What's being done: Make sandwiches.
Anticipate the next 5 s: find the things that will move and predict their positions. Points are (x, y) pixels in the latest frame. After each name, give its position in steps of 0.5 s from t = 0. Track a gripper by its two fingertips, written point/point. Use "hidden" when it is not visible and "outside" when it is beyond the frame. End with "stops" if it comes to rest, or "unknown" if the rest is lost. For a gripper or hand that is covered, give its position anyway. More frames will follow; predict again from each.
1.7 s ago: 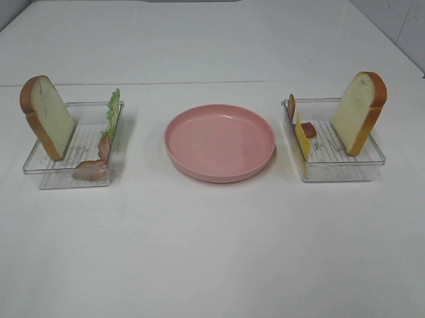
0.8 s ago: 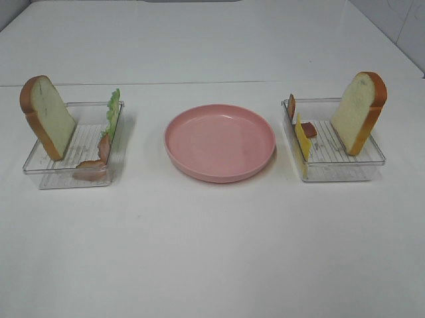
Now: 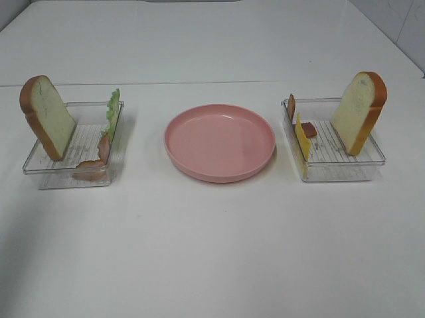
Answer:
bread slice: (48, 117) (48, 117) (48, 117) (48, 117) (48, 117) (47, 117) (35, 83) (100, 19) (179, 44) (228, 94) (234, 123)
left gripper: outside outside (0, 83)/(34, 72) (10, 104)/(65, 94) (18, 119)/(68, 111) (31, 113)/(52, 110) (19, 77)/(37, 74) outside outside (212, 94)/(227, 85) (219, 124)/(233, 114)

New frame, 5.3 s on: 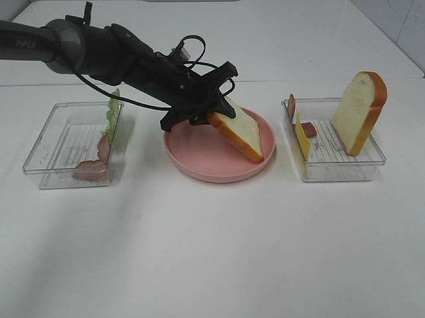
bread slice: (235, 127) (230, 130) (226, 133) (222, 137) (218, 141) stops
green lettuce leaf: (113, 117) (113, 117) (113, 117) (113, 117) (113, 117) (113, 117) (113, 117) (113, 118) (112, 118) (110, 106) (127, 76)
left gripper: (221, 127)/(234, 117) (213, 135)/(252, 101) (178, 107)/(227, 76) (137, 69)/(191, 48) (95, 32)/(156, 20) (84, 65)/(143, 56) (86, 99)/(142, 90) (97, 115)/(141, 107) (111, 115)/(127, 112) (113, 98)/(118, 98) (128, 63)/(133, 62)

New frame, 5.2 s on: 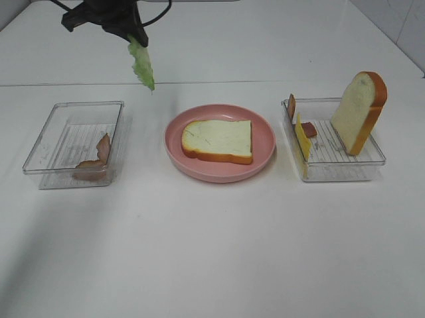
green lettuce leaf: (141, 62) (220, 54) (230, 80) (236, 109) (240, 134) (231, 134) (228, 135) stops
left gripper: (141, 47)/(146, 46) (219, 37)/(223, 35) (229, 64)/(233, 62) (234, 94)/(239, 92) (236, 120)/(241, 118) (220, 123)/(225, 122) (203, 96)/(223, 94) (184, 62)/(225, 57) (165, 20)/(220, 14) (122, 44)/(184, 44) (81, 85)/(147, 92)

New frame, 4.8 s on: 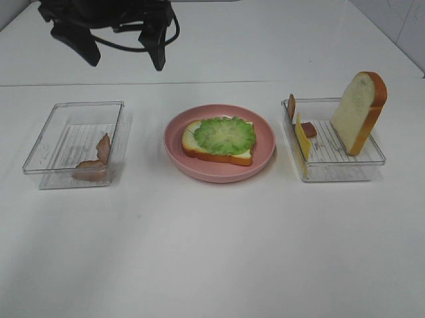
bacon strip: (96, 162) (96, 162) (96, 162) (96, 162) (96, 162) (96, 162) (102, 141) (113, 113) (159, 69) (215, 79) (240, 107)
left gripper: (94, 66)/(159, 70) (62, 111)/(129, 121) (49, 123)/(116, 125) (72, 145)/(134, 144) (81, 156)/(137, 154) (100, 158)/(118, 157) (102, 138)/(110, 137) (103, 109)/(108, 109) (148, 60)/(153, 57) (203, 65)/(208, 61) (240, 89)/(245, 84)

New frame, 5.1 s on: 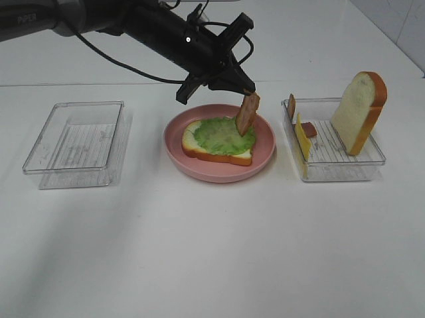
bacon strip: (247, 114) (255, 120) (258, 117) (237, 134) (221, 134) (221, 136) stops
left gripper: (250, 95)/(254, 90) (257, 103)/(261, 98) (253, 101)/(256, 95) (216, 129)/(222, 124) (191, 140)/(216, 129) (138, 110)/(179, 103) (85, 79)/(142, 78) (35, 50)/(108, 54) outside outside outside

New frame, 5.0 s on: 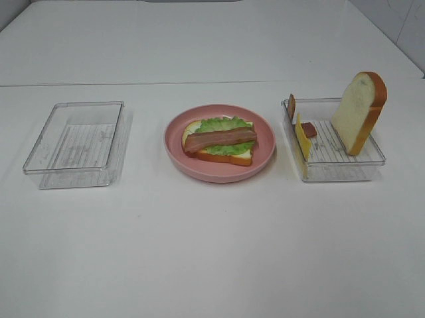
right gripper: outside outside outside outside outside outside outside outside outside (420, 145)/(424, 149) (388, 88)/(424, 93)

